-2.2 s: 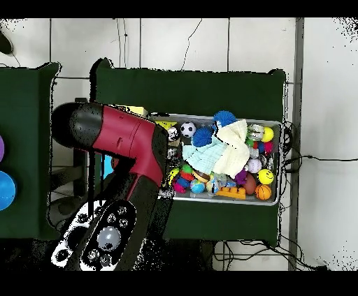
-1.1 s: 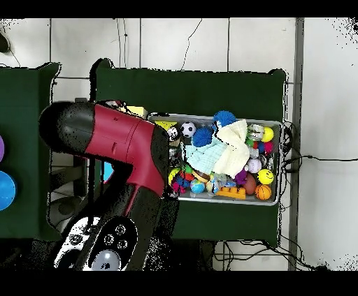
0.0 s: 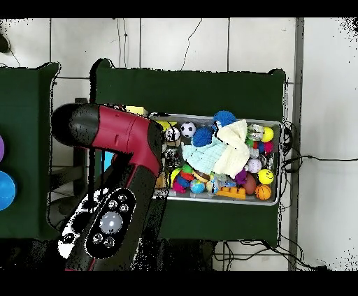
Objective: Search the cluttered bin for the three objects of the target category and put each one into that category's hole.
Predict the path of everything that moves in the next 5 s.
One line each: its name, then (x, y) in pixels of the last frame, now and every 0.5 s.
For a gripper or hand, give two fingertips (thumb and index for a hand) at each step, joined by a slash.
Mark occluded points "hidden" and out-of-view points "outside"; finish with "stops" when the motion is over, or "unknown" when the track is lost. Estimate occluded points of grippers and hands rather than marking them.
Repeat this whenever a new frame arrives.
gripper: (130, 123)/(130, 123) (128, 122)/(128, 122) (121, 121)/(121, 121) (120, 118)/(120, 118) (121, 112)/(121, 112) (125, 113)/(125, 113) (131, 121)/(131, 121) (135, 122)/(135, 122) (134, 124)/(134, 124) (131, 126)/(131, 126) (125, 126)/(125, 126)

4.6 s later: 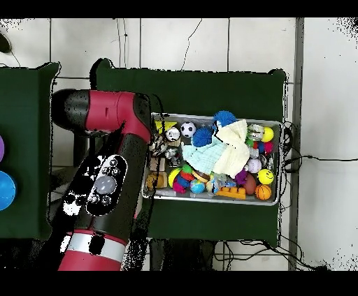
gripper: (131, 126)/(131, 126) (123, 126)/(123, 126) (112, 108)/(112, 108) (109, 95)/(109, 95) (113, 93)/(113, 93) (109, 94)/(109, 94) (91, 123)/(91, 123) (82, 124)/(82, 124) (91, 118)/(91, 118) (115, 109)/(115, 109) (122, 105)/(122, 105)

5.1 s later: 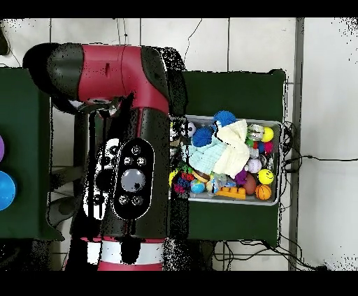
translucent blue cup: hidden hidden (6, 88) (6, 88) (6, 87) (6, 87) (6, 87) (8, 112) (5, 124) stops
orange bowl: hidden hidden hidden hidden (7, 109) (2, 160) (3, 163) stops
human hand: outside outside outside outside (3, 83)/(8, 83) outside outside (1, 109)/(11, 117) outside outside outside
gripper: (122, 104)/(122, 104) (124, 93)/(124, 93) (134, 87)/(134, 87) (143, 92)/(143, 92) (144, 98)/(144, 98) (143, 102)/(143, 102) (135, 104)/(135, 104) (131, 107)/(131, 107) (134, 110)/(134, 110) (138, 107)/(138, 107) (139, 111)/(139, 111)

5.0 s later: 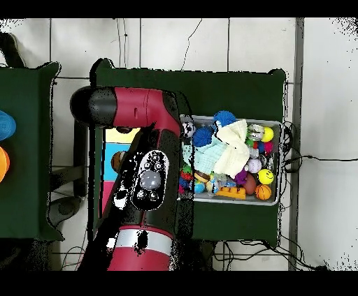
gripper: (139, 111)/(139, 111) (132, 112)/(132, 112) (129, 120)/(129, 120) (129, 126)/(129, 126) (128, 129)/(128, 129) (127, 130)/(127, 130) (127, 129)/(127, 129) (129, 128)/(129, 128) (127, 125)/(127, 125) (124, 124)/(124, 125) (125, 120)/(130, 127)

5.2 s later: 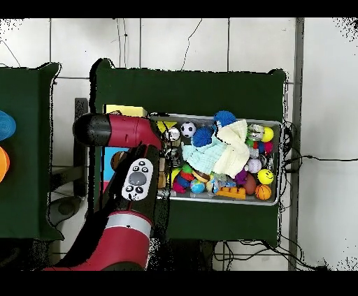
gripper: (125, 120)/(130, 127) (127, 123)/(128, 125) (127, 124)/(128, 124) (127, 124)/(128, 124) (127, 125)/(127, 125) (126, 125)/(126, 125) (123, 121)/(123, 121) (124, 118)/(124, 118) (124, 111)/(130, 121) (124, 104)/(131, 114) (124, 101)/(130, 112)

